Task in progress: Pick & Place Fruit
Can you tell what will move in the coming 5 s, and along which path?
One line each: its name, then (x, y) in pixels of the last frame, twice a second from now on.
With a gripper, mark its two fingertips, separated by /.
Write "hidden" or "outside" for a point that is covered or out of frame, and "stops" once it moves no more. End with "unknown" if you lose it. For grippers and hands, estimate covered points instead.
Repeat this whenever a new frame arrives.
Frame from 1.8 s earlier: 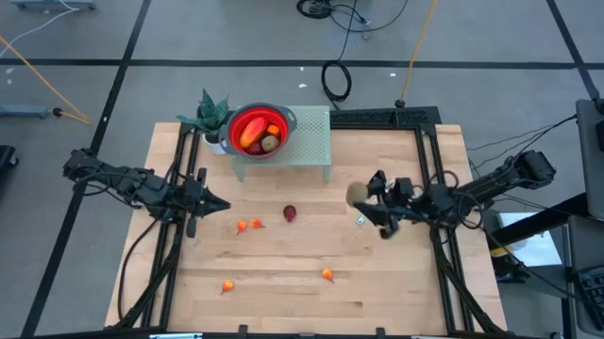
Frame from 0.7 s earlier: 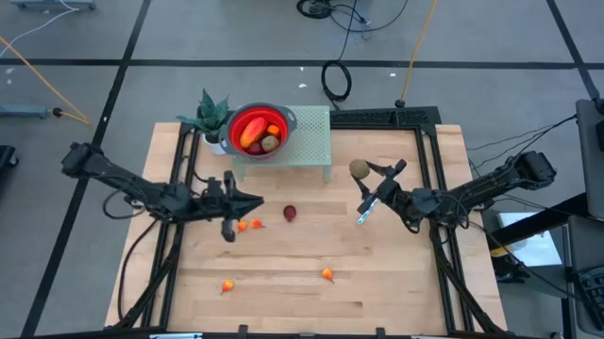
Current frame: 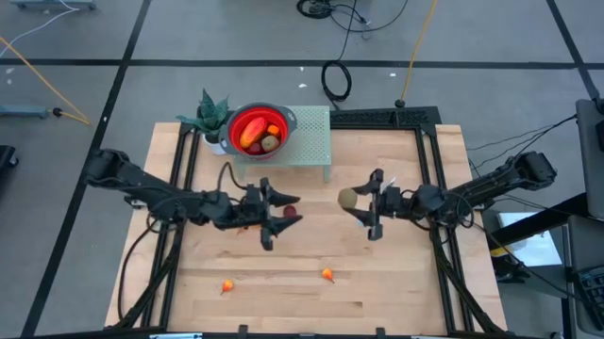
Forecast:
brown kiwi: (347, 198) (351, 219) (348, 220) (346, 218) (343, 217) (341, 217) (338, 217) (334, 204) (314, 184) (293, 167) (289, 163)
robot's left gripper: (301, 199)/(302, 215) (328, 202)/(330, 226) (342, 202)/(344, 227) (342, 201)/(344, 226) (342, 200)/(344, 225) (342, 202)/(344, 223) (342, 209)/(343, 221) (337, 198)/(339, 210) (317, 175)/(321, 188) (294, 158)/(302, 169) (289, 161)/(297, 171)
robot's right gripper: (344, 206)/(345, 191) (353, 228)/(345, 214) (350, 231)/(343, 218) (349, 231)/(342, 218) (344, 225)/(338, 213) (339, 223)/(334, 211) (339, 226)/(332, 213) (338, 229)/(332, 216) (338, 231)/(332, 218) (337, 231)/(334, 224) (354, 219)/(353, 219)

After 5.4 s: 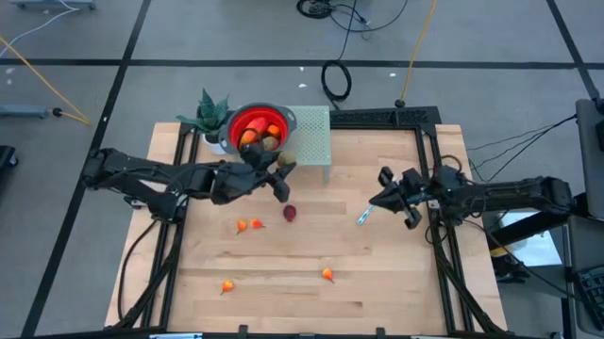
brown kiwi: (286, 160) (283, 137) (280, 123) (282, 120) (269, 113) hidden hidden (255, 118) (267, 125) (271, 129) (273, 129)
robot's left gripper: (286, 152)/(294, 161) (284, 130)/(292, 137) (279, 116)/(287, 122) (283, 112)/(289, 123) (270, 105)/(274, 116) (261, 105)/(267, 115) (256, 106)/(263, 116) (251, 119)/(260, 124) (268, 119)/(276, 121) stops
robot's right gripper: (372, 200)/(372, 200) (379, 183)/(379, 183) (379, 174)/(379, 174) (381, 168)/(381, 168) stops

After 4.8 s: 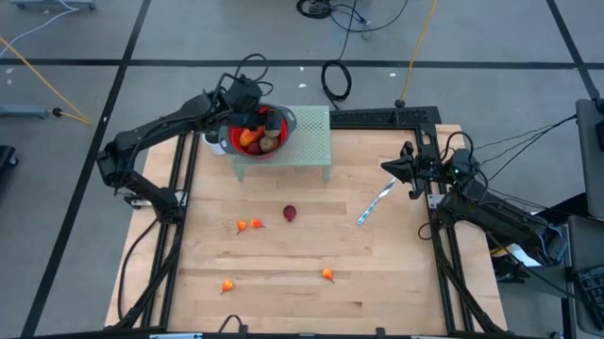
robot's left gripper: (267, 121)/(278, 121) (266, 119)/(278, 120) (261, 118)/(272, 120) (259, 158)/(267, 168) (258, 185)/(267, 195) (268, 200)/(278, 210) (269, 194)/(281, 202) (272, 205)/(285, 209) (286, 219)/(301, 220) (282, 215)/(297, 213) (281, 211)/(296, 209)
robot's right gripper: (383, 163)/(383, 163) (383, 163)/(383, 163) (383, 163)/(383, 163) (383, 163)/(383, 163) (383, 163)/(383, 163) (381, 166)/(381, 166) (378, 170)/(378, 170) (383, 195)/(383, 195) (386, 202)/(386, 202) (385, 196)/(385, 196) (385, 196)/(385, 196)

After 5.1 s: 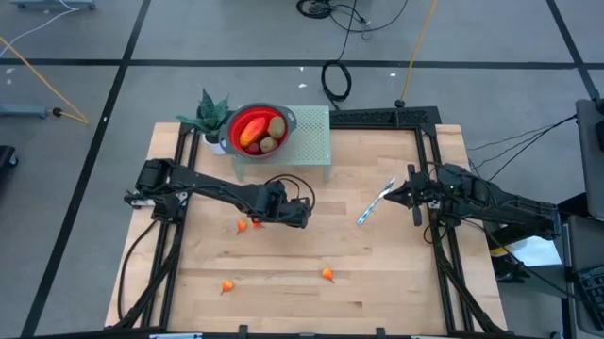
robot's left gripper: (281, 209)/(295, 208) (278, 208)/(292, 206) (284, 210)/(298, 208) (283, 213)/(296, 212) (284, 218)/(295, 218) (284, 218)/(295, 218) (285, 218)/(295, 218) (284, 217)/(294, 216) (290, 209)/(300, 210) (306, 195)/(315, 200) (328, 195)/(332, 207)

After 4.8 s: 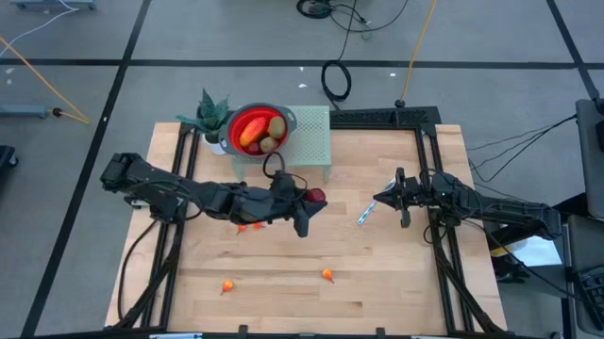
dark red plum: (315, 198) (319, 211) (320, 207) (319, 194) (312, 172) (304, 152) (295, 130) (274, 120) (259, 127) (258, 130) (258, 132)
robot's left gripper: (320, 192)/(326, 201) (333, 203)/(332, 220) (329, 210)/(325, 228) (330, 195)/(327, 209) (321, 163)/(321, 167) (304, 146)/(314, 152) (296, 122)/(307, 129) (273, 115)/(283, 120) (258, 120)/(268, 124) (255, 128)/(265, 132) (255, 127)/(266, 132)

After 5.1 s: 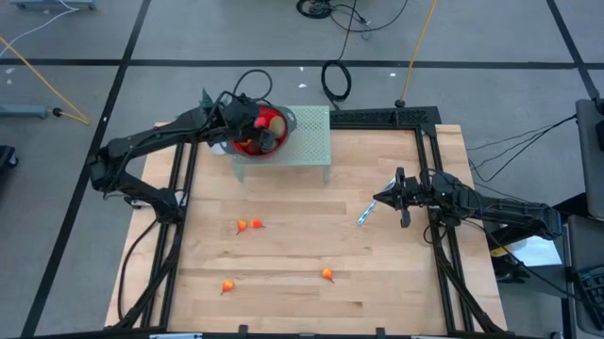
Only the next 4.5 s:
robot's left gripper: (254, 126)/(267, 132) (252, 106)/(265, 116) (252, 131)/(259, 138) (266, 198)/(269, 202) (266, 246)/(267, 248) (247, 276)/(247, 276) (225, 284)/(230, 288) (216, 278)/(231, 289) stops

